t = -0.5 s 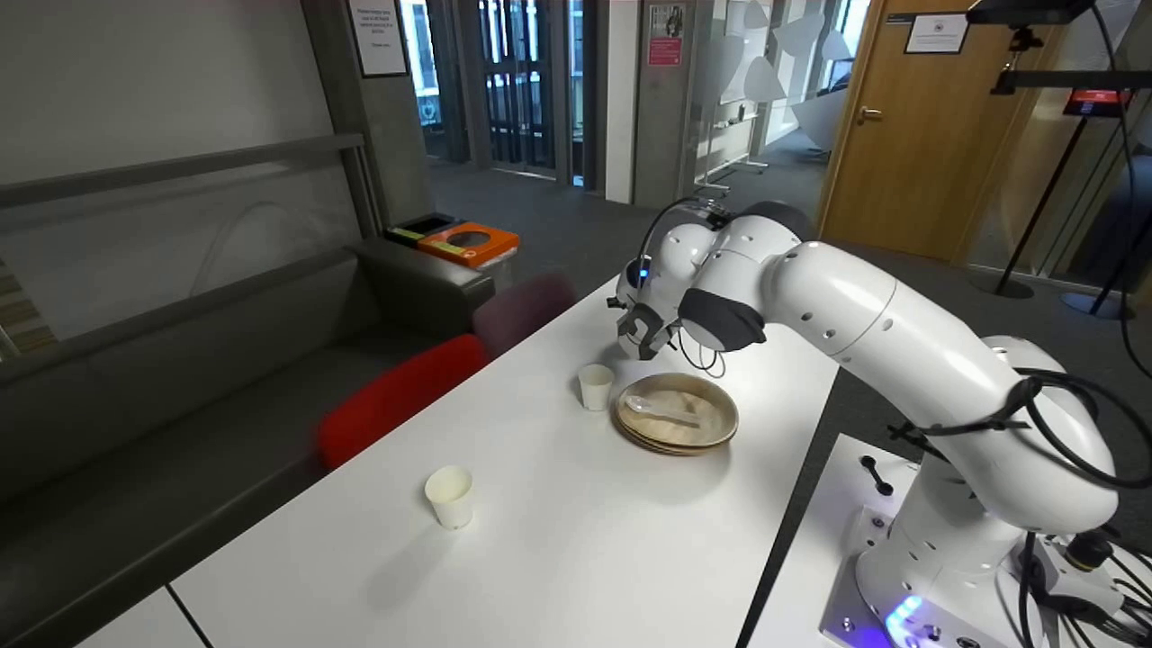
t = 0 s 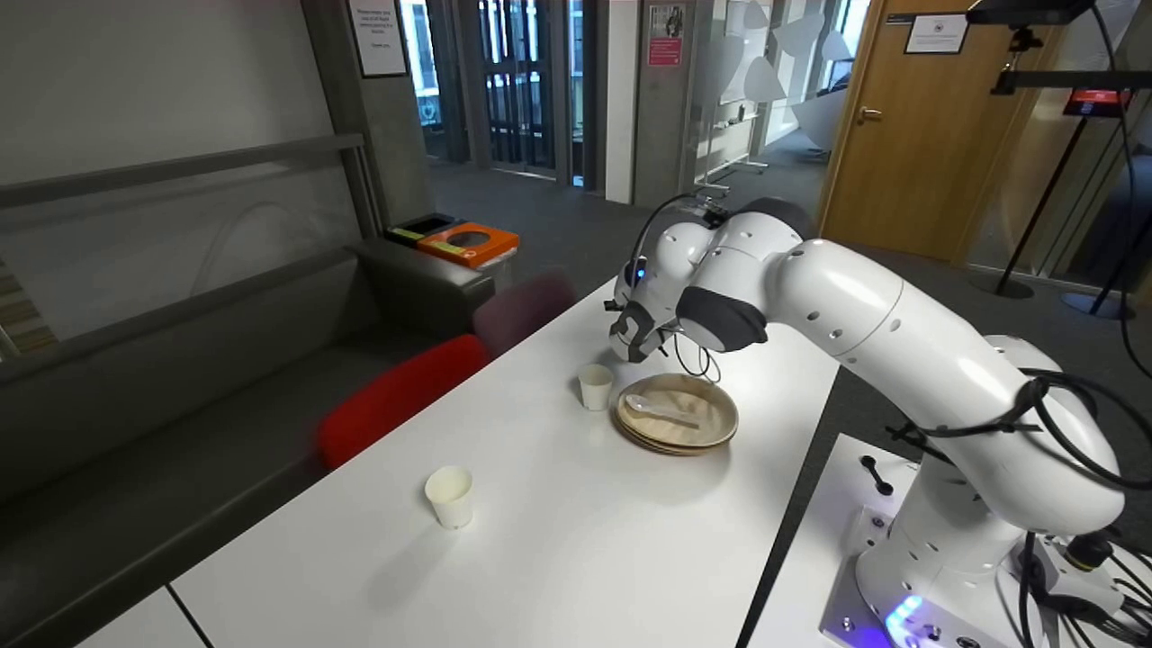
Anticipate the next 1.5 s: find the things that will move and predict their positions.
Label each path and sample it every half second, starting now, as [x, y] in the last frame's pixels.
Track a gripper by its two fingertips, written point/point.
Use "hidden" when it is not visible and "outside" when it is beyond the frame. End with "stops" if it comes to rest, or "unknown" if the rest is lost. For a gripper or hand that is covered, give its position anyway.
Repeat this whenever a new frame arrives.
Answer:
gripper: [626, 307]/[623, 307] [633, 308]/[612, 313] [638, 289]/[608, 294] [628, 260]/[596, 265]

